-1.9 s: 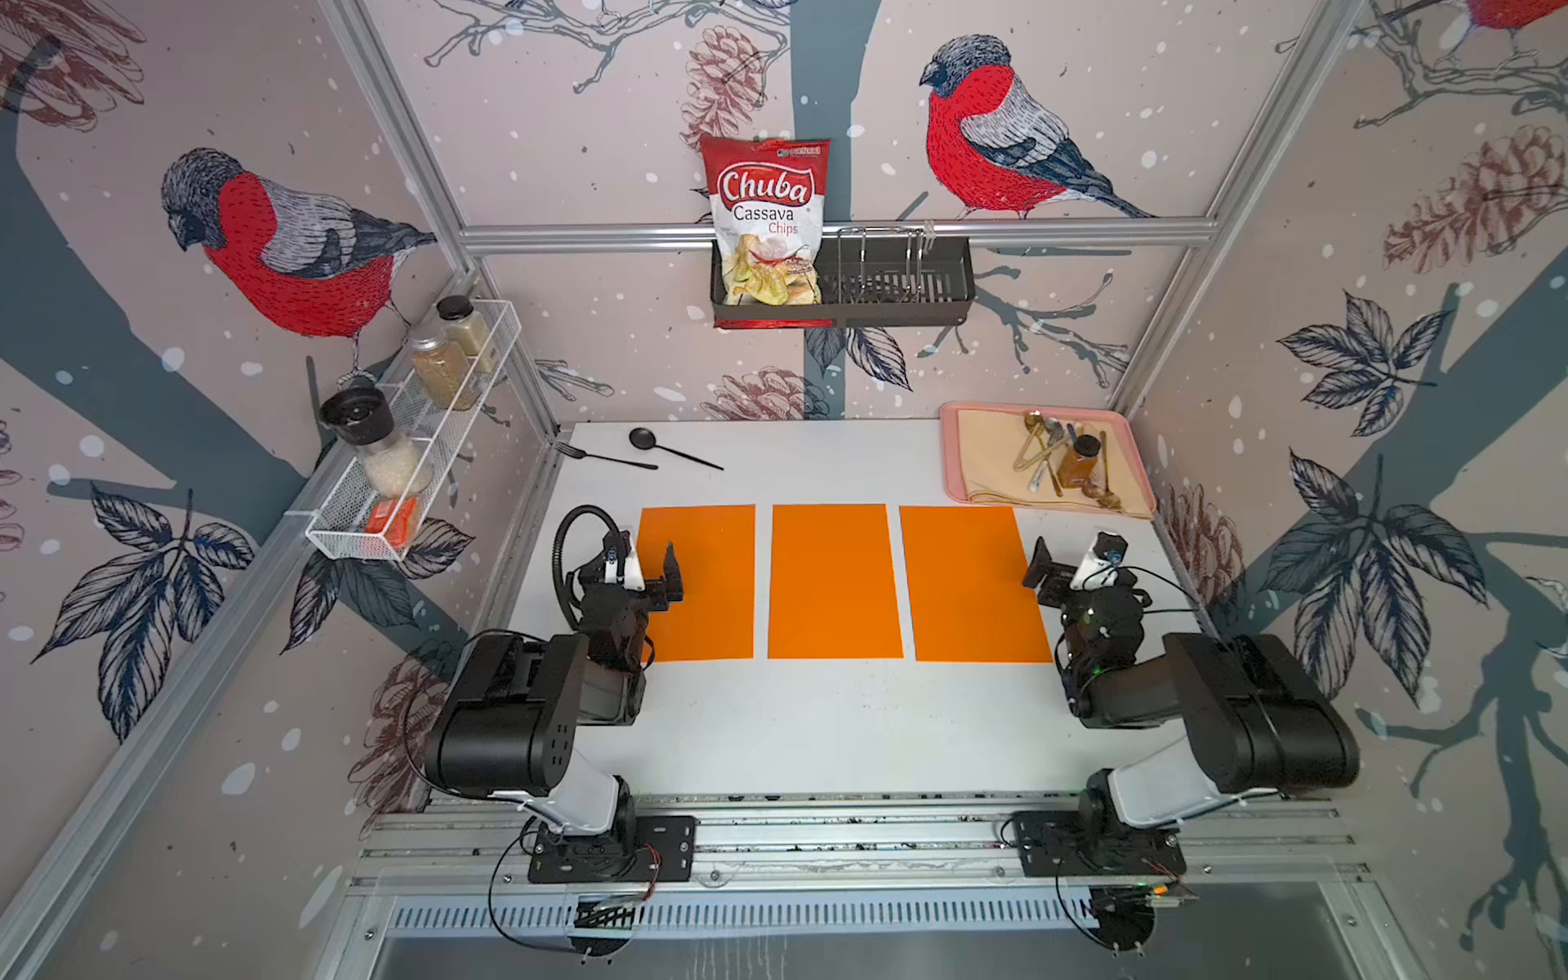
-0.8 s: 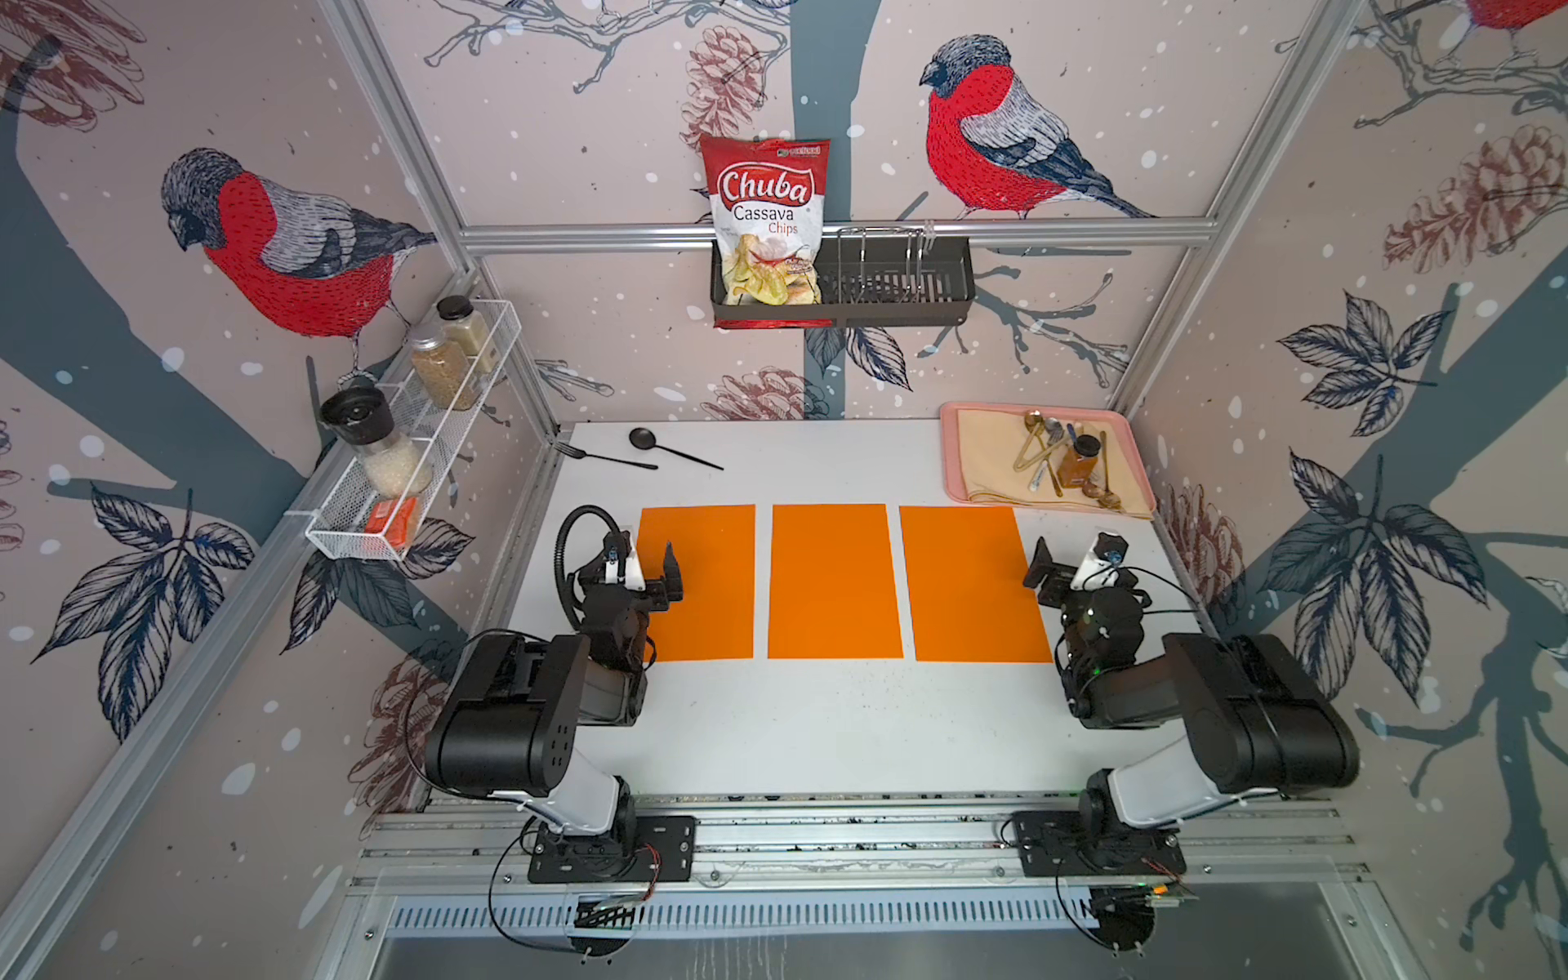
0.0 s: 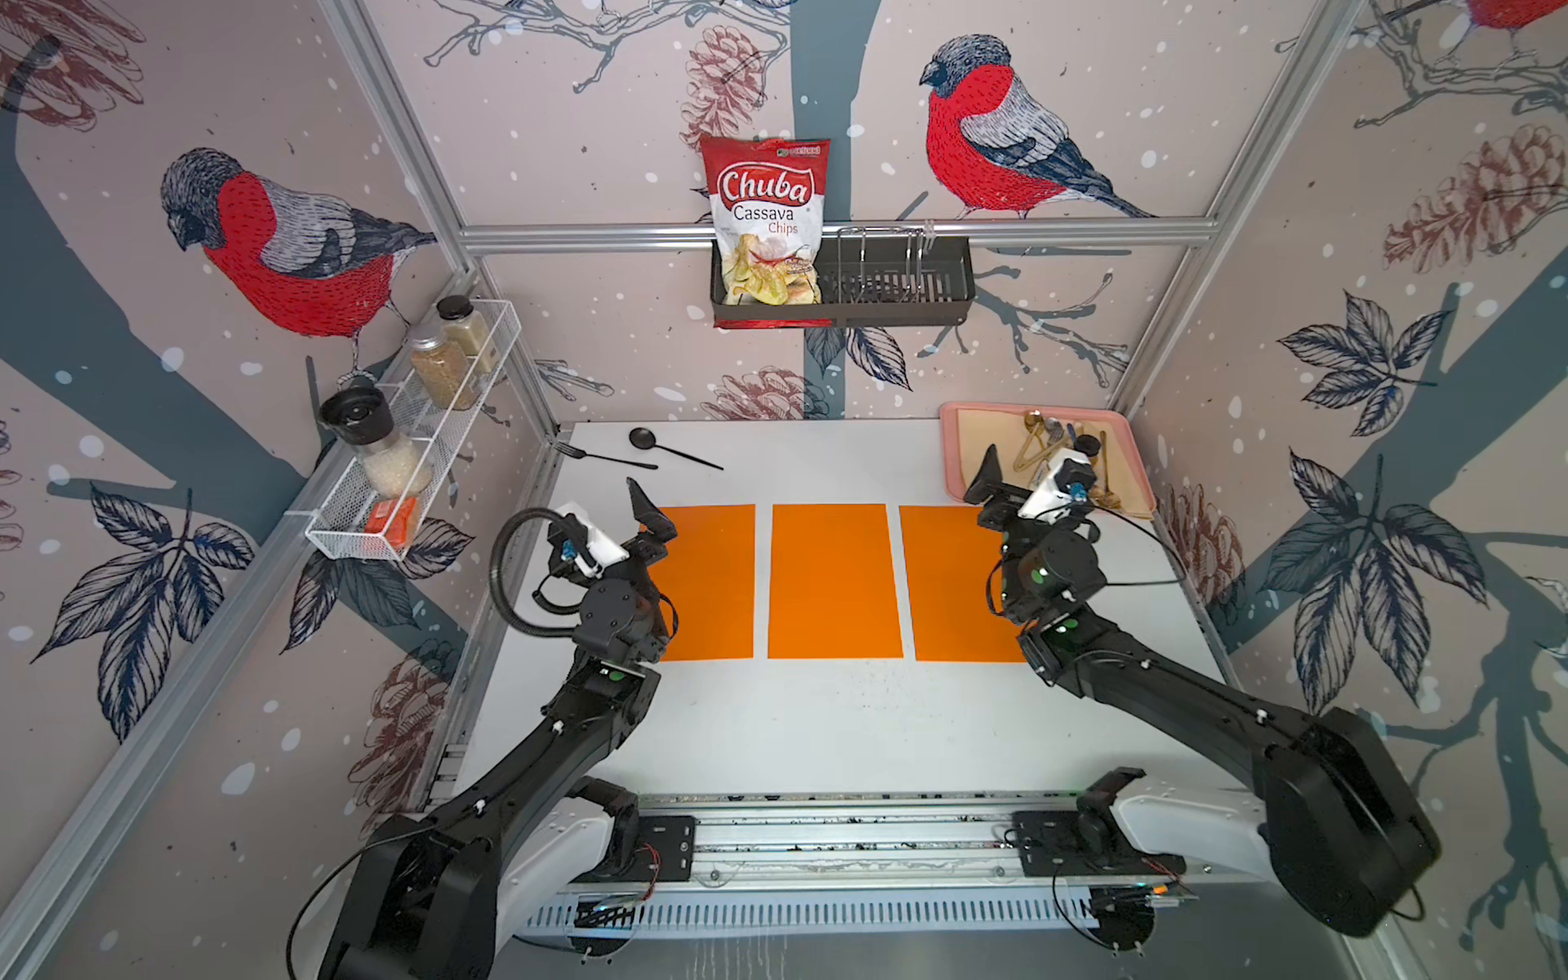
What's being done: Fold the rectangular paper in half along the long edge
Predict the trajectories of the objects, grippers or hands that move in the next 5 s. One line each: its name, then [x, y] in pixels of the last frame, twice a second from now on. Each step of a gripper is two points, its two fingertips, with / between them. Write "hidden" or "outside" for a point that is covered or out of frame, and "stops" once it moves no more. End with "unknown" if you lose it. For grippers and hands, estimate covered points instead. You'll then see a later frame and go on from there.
robot's left gripper: [573, 516]/[634, 483] [592, 534]/[650, 496] [604, 535]/[670, 509] [561, 549]/[631, 522] [589, 546]/[661, 531] [618, 550]/[657, 541] [630, 578]/[632, 578] stops
robot's right gripper: [991, 449]/[1056, 467] [913, 452]/[972, 467] [933, 493]/[999, 507] [904, 480]/[971, 483] [864, 494]/[928, 496] [745, 503]/[804, 504] [762, 531]/[818, 528] [729, 553]/[780, 550] [710, 568]/[760, 565] stops

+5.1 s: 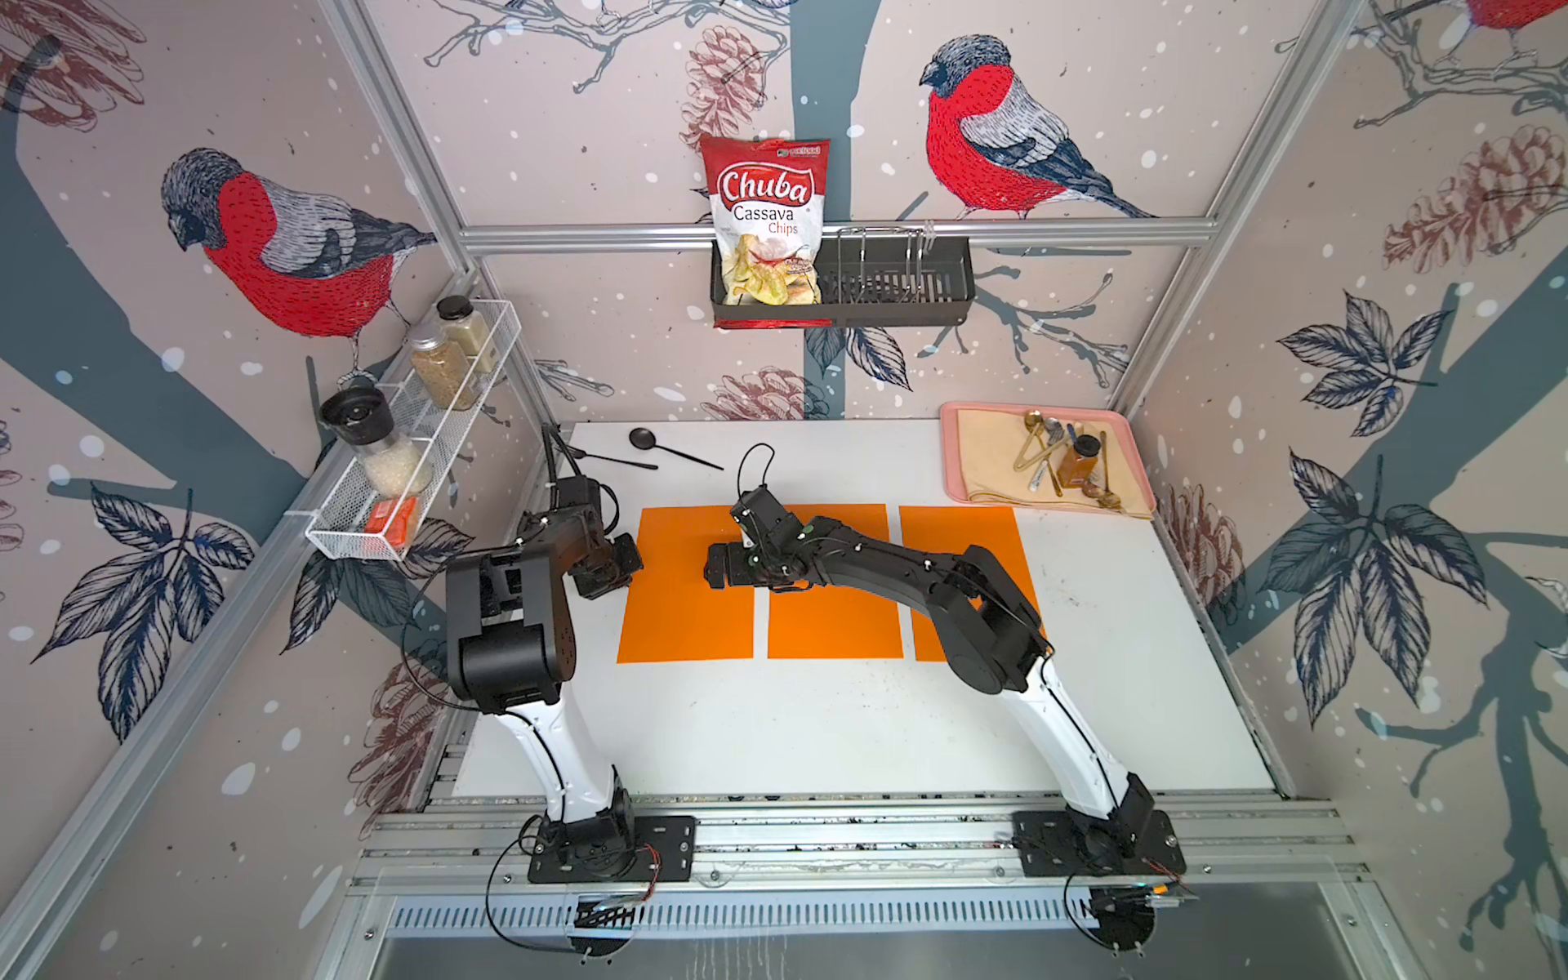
robot's left gripper: [630, 580]/[631, 580] [638, 577]/[638, 576] [644, 576]/[645, 575] [646, 576]/[647, 575] [652, 574]/[653, 574] stops
robot's right gripper: [704, 575]/[752, 573] [698, 572]/[745, 571] [696, 569]/[740, 571] [694, 567]/[735, 574] [684, 567]/[725, 573] [673, 565]/[713, 570] [672, 565]/[709, 569] [672, 566]/[704, 567] [674, 566]/[702, 568] [675, 570]/[696, 572] [681, 580]/[695, 583]

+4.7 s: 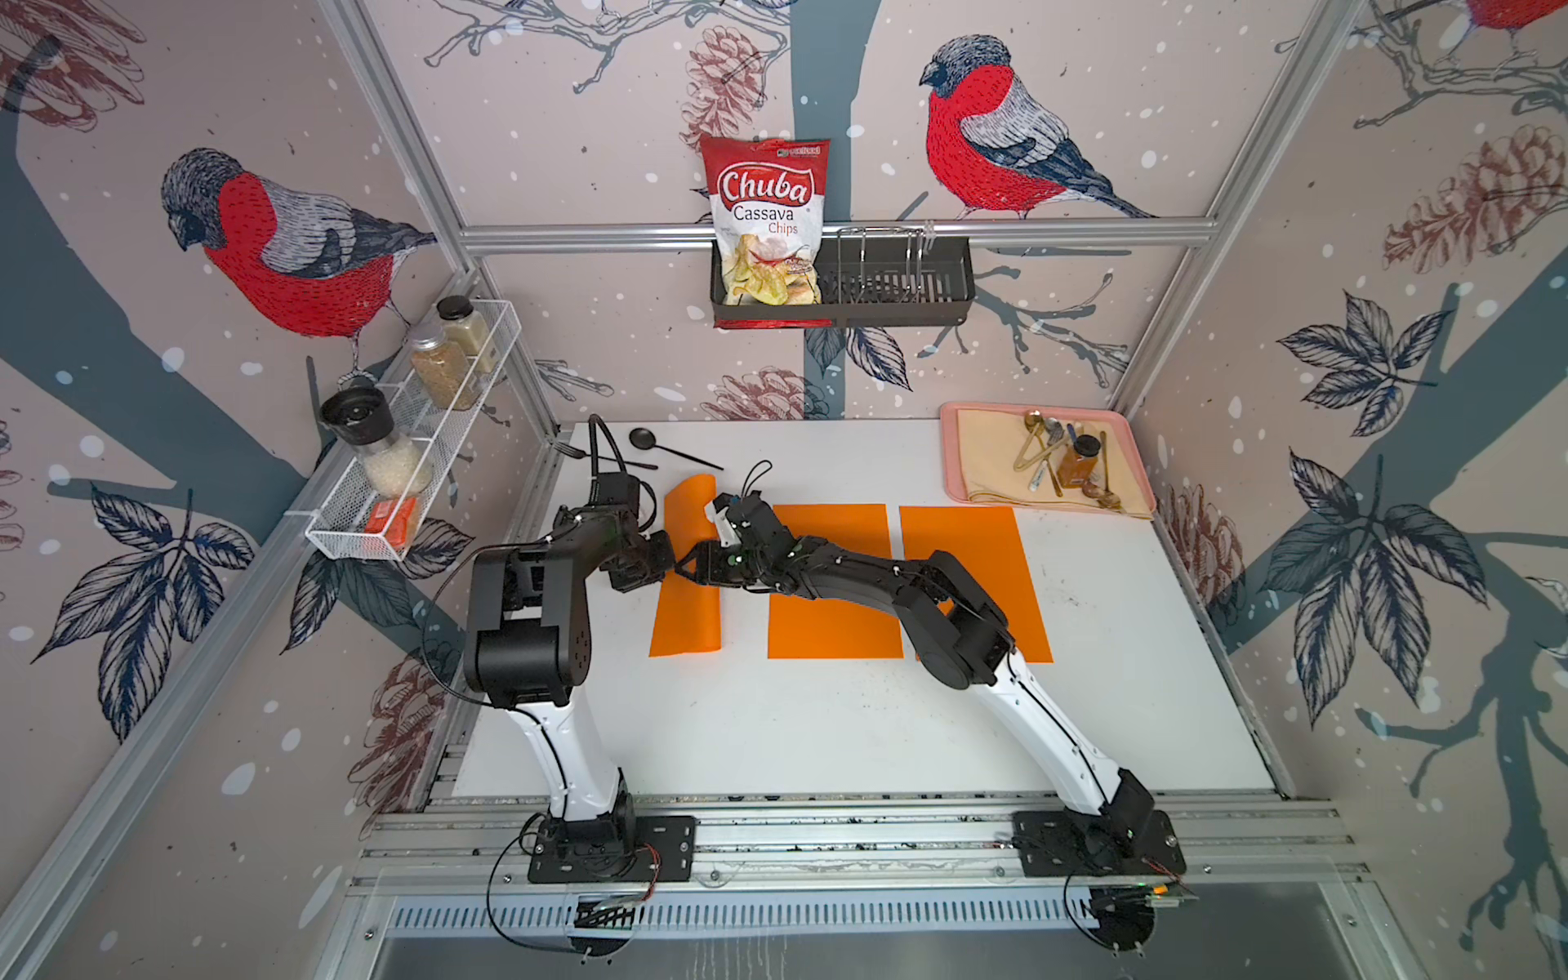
orange paper sheet: [689, 566] [690, 572] [691, 572] [689, 566] [686, 567] [686, 570] [685, 569] [698, 549] [754, 524] [810, 514] [819, 505]
robot's left gripper: [664, 576]/[664, 576] [662, 575]/[663, 575] [661, 579]/[661, 579] [661, 580]/[662, 580] [662, 580]/[663, 580] [668, 576]/[668, 576] [661, 556]/[662, 556] [636, 497]/[637, 496] [673, 484]/[674, 484] [737, 512]/[737, 513] [754, 530]/[755, 529]
robot's right gripper: [675, 574]/[694, 576] [685, 581]/[697, 584] [683, 578]/[696, 583] [665, 568]/[686, 576] [667, 571]/[681, 576] [671, 571]/[681, 576] [674, 566]/[681, 571] [674, 545]/[678, 553] [755, 503]/[751, 512] [808, 504]/[801, 511] [813, 493]/[806, 500]

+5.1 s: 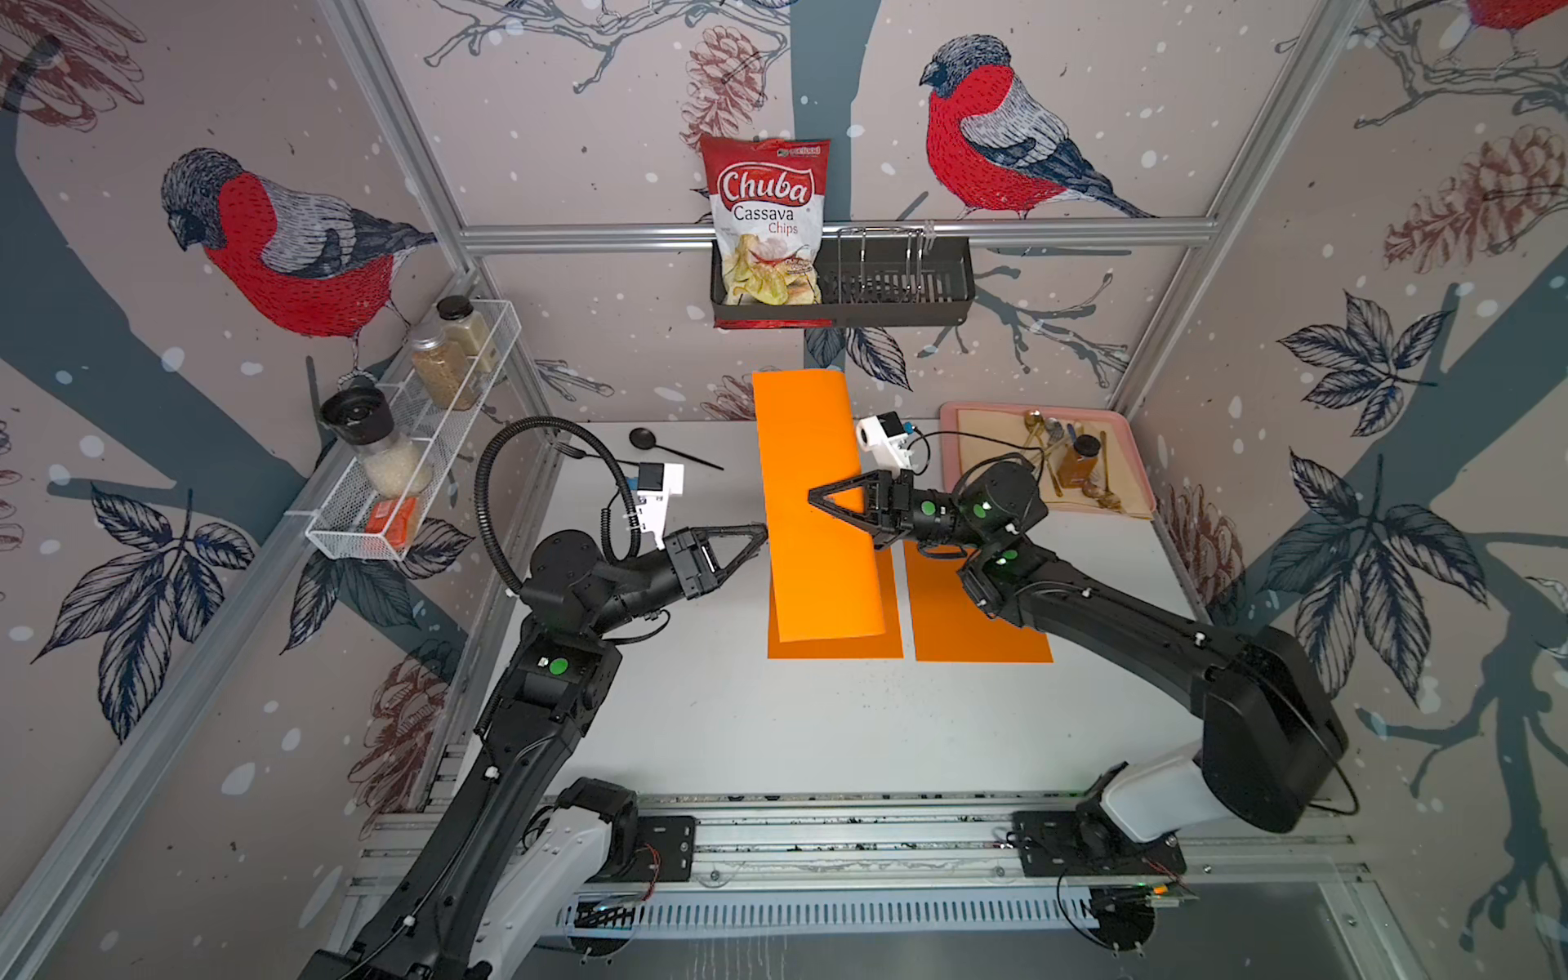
robot's left gripper: [764, 533]/[765, 532] [794, 544]/[796, 543] [809, 551]/[811, 550] [808, 550]/[808, 550] [797, 552]/[805, 551] stops

